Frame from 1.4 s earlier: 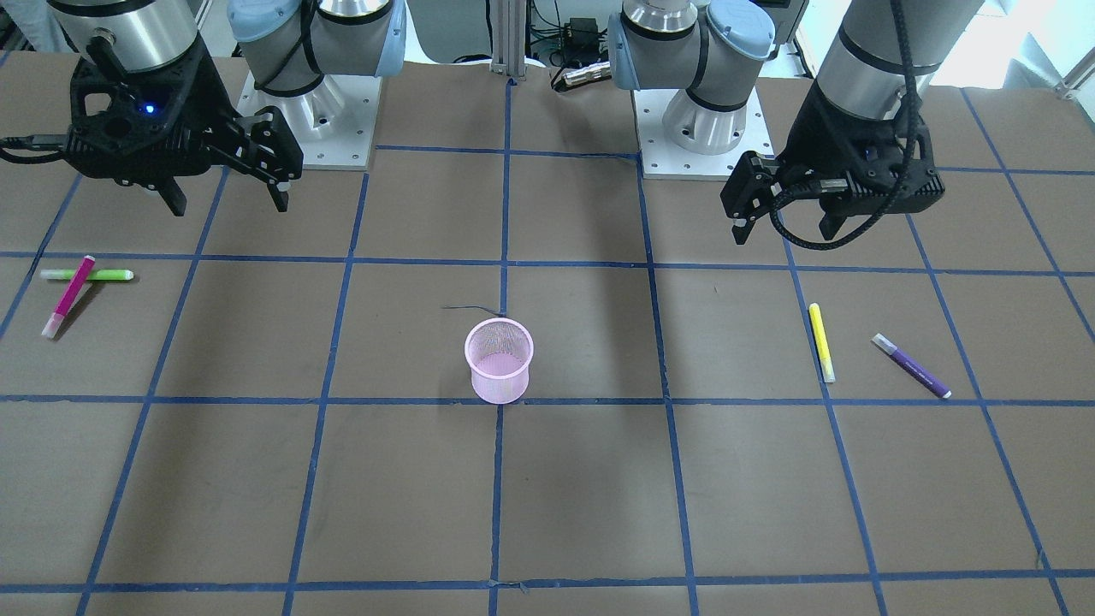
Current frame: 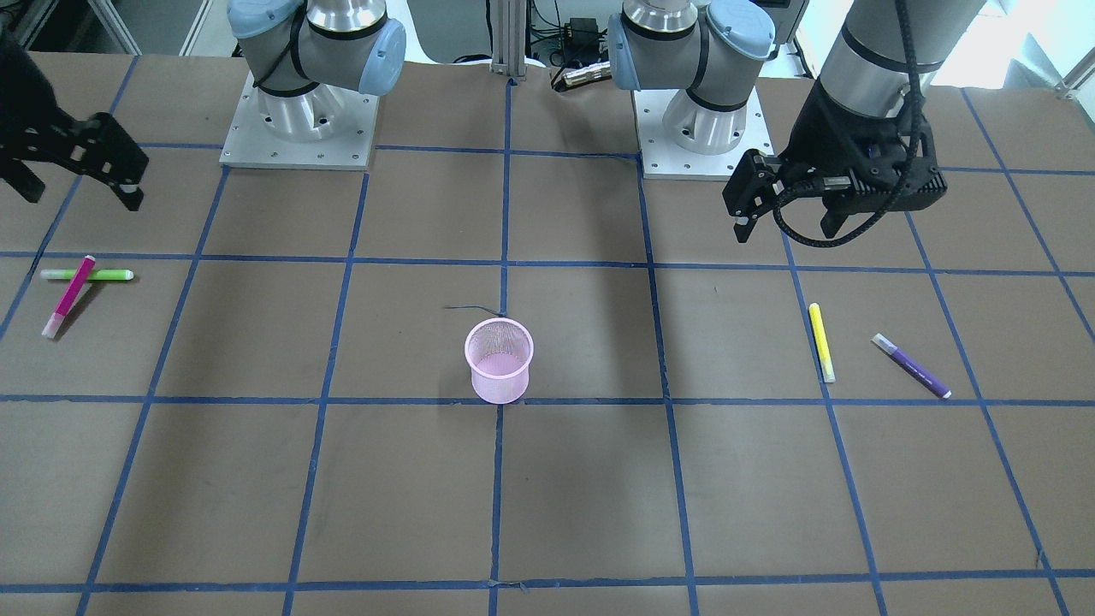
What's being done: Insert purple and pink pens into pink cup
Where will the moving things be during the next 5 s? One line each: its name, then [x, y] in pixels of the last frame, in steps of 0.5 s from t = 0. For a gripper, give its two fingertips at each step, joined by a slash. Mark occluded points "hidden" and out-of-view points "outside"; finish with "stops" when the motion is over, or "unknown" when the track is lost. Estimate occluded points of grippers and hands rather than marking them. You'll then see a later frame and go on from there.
pink pen: [68, 298] [68, 298] [68, 298] [68, 298] [68, 298] [68, 298] [68, 298] [68, 298] [61, 298] [43, 299] [95, 295]
robot's left gripper: [825, 235]/[746, 239] [893, 249]/[823, 265] [949, 259]/[891, 285] [964, 278]/[917, 310] [970, 306]/[930, 340] [979, 327]/[947, 363] [982, 350]/[954, 386] [964, 364]/[938, 396] [956, 377]/[935, 405] [951, 380]/[932, 405] [945, 384]/[931, 402]
robot's right gripper: [91, 204]/[2, 192] [16, 247]/outside [79, 279]/[22, 268] [114, 280]/[61, 269] [105, 269]/[59, 258] [101, 269]/[74, 263] [102, 268]/[76, 262] [100, 264]/[78, 259] [95, 265]/[82, 262] [68, 263]/[57, 261] [112, 262]/[100, 258]

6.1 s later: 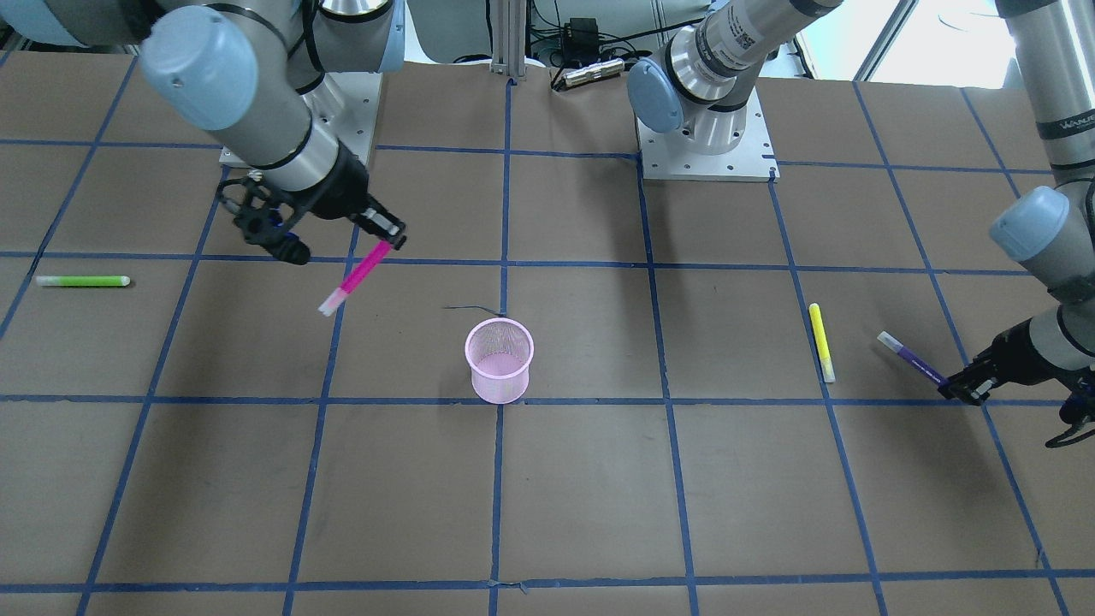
pink pen: [358, 275] [426, 298] [495, 320] [506, 336] [506, 344] [505, 351] stops
purple pen: [917, 364] [923, 359] [928, 353] [908, 353] [898, 356] [889, 359] [828, 372] [757, 386] [687, 397] [615, 384] [544, 372]
robot's left gripper: [958, 387]/[952, 393] [992, 379]/[984, 386] [965, 384]/[955, 390] [945, 385]/[935, 391] [935, 388]/[925, 394] [925, 394]/[915, 400] [912, 406]/[901, 412] [838, 427]/[826, 433] [678, 424]/[664, 430] [587, 400]/[574, 405] [556, 395]/[543, 400]
robot's right gripper: [477, 231]/[469, 224] [569, 238]/[562, 229] [566, 283]/[562, 271] [568, 285]/[565, 272] [559, 304]/[557, 292] [554, 320]/[551, 308] [529, 353]/[521, 311] [448, 400]/[442, 338] [311, 356]/[268, 317] [242, 308]/[161, 290] [248, 293]/[155, 296]

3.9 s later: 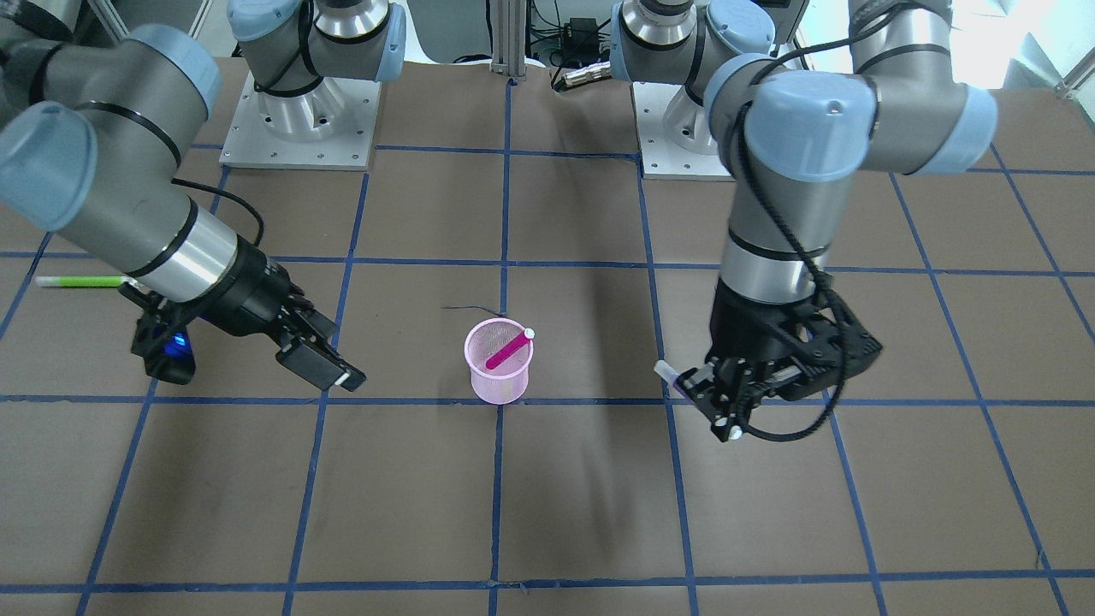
purple pen: [696, 399] [625, 386] [553, 373] [519, 367] [514, 366] stops
robot's left gripper: [696, 426]/[683, 431] [598, 403]/[584, 408] [558, 395]/[545, 400] [538, 390]/[525, 395] [528, 387]/[515, 391] [526, 388]/[512, 393] [547, 373]/[486, 395] [549, 367]/[478, 387] [610, 374]/[533, 388] [753, 348]/[673, 364] [808, 304]/[729, 319]
robot's right gripper: [329, 366]/[293, 324] [244, 311]/[167, 290] [247, 294]/[154, 295] [259, 289]/[166, 298] [281, 290]/[188, 296] [285, 293]/[196, 291] [288, 294]/[200, 293] [288, 295]/[200, 293] [288, 293]/[199, 291] [292, 277]/[203, 276] [292, 242]/[203, 241]

